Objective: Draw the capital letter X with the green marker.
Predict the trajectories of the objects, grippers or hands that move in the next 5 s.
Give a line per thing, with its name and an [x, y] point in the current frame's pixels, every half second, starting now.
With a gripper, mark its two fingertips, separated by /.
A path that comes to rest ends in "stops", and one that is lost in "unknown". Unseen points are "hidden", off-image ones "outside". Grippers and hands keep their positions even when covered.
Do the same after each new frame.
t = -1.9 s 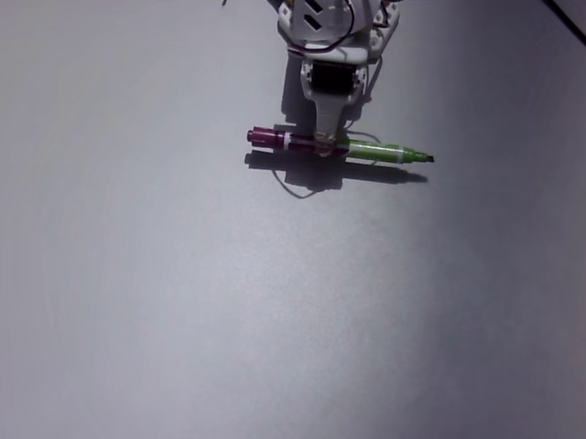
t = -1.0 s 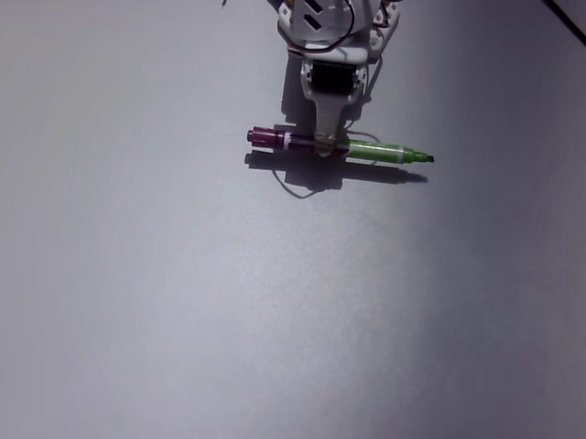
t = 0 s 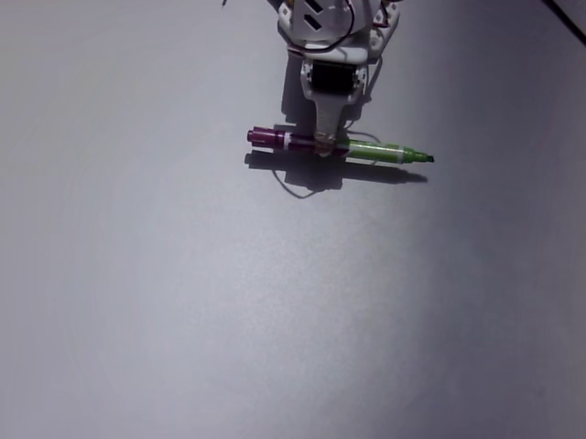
green and purple marker: [338, 147] [338, 147] [338, 147] [340, 147] [338, 147] [343, 126] [325, 116] [136, 177] [59, 200] [47, 217] [94, 265]
white robot gripper: [323, 149]/[324, 155] [323, 149]/[324, 155] [323, 149]/[324, 155] [325, 150]/[326, 155] [324, 149]/[325, 155] [332, 133]/[334, 137] [309, 115]/[320, 128] [123, 164]/[141, 187] [46, 187]/[67, 208] [33, 209]/[55, 225] [80, 258]/[105, 271]

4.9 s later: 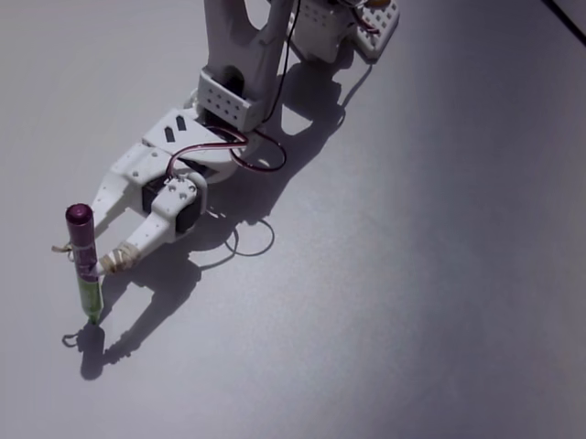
green and purple marker: [86, 262] [126, 273] [118, 280] [92, 279] [102, 259] [123, 261] [135, 271] [140, 249] [132, 241] [140, 247] [147, 253]
white robot gripper: [71, 257]/[96, 270] [115, 262]/[139, 275] [107, 268]/[131, 282] [81, 267]/[106, 282] [93, 247]/[115, 261] [114, 250]/[136, 262] [126, 257]/[148, 270] [134, 232]/[156, 245] [127, 224]/[149, 238] [133, 232]/[156, 246] [154, 230]/[171, 237]

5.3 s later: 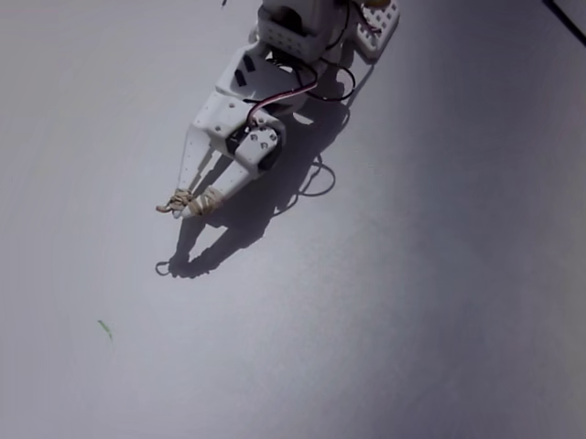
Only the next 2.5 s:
white robot gripper: [176, 216]/[184, 215] [206, 222]/[213, 219] [273, 203]/[278, 201] [341, 125]/[346, 124] [350, 125]/[353, 124] [361, 124]/[364, 124]

